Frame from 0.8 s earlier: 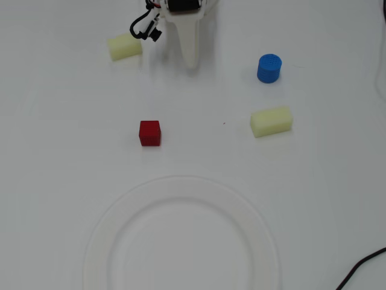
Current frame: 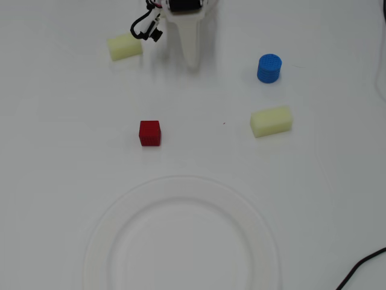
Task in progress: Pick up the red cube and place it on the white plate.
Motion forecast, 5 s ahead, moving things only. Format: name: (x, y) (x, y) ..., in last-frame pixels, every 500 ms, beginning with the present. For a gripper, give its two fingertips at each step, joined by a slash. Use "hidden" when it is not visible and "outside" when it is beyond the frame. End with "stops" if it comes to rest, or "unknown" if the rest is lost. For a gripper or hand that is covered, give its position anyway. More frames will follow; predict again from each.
red cube: (150, 133) (150, 133) (150, 133) (150, 133) (148, 128) (166, 100) (202, 149) (205, 212) (202, 262) (204, 266) (204, 266)
white robot gripper: (192, 67)/(194, 66) (177, 96)/(179, 86) (162, 124)/(164, 106) (146, 149)/(148, 121) (144, 144)/(147, 122) (163, 114)/(167, 100) (201, 163)/(200, 147) (202, 197)/(201, 176) (191, 196)/(192, 176) (176, 111)/(184, 110) (184, 94)/(188, 92)

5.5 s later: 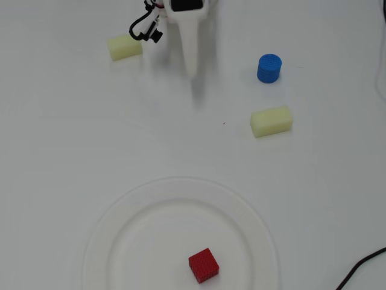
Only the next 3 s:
white robot gripper: (192, 76)/(193, 73) (188, 72)/(190, 70) (185, 69)/(188, 68) stops

